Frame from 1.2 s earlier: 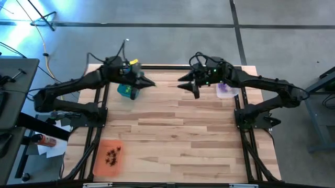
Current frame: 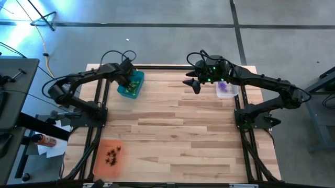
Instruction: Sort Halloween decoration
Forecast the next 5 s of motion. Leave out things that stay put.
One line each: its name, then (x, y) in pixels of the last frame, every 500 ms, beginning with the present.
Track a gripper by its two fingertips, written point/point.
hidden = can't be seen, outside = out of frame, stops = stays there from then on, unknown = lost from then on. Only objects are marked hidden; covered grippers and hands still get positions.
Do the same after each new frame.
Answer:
robot's left gripper: (128, 84)/(128, 84) (128, 86)/(129, 87) (135, 74)/(138, 77) (145, 89)/(145, 89) (136, 98)/(136, 98) (132, 100)/(132, 100) (136, 105)/(136, 105) (136, 105)/(136, 105) (136, 105)/(136, 105) (131, 102)/(131, 102) (133, 106)/(133, 106)
robot's right gripper: (183, 82)/(186, 75) (183, 82)/(186, 75) (184, 82)/(187, 76) (201, 84)/(201, 84) (204, 92)/(204, 91) (207, 104)/(207, 104) (214, 112)/(214, 112) (214, 113)/(214, 113) stops

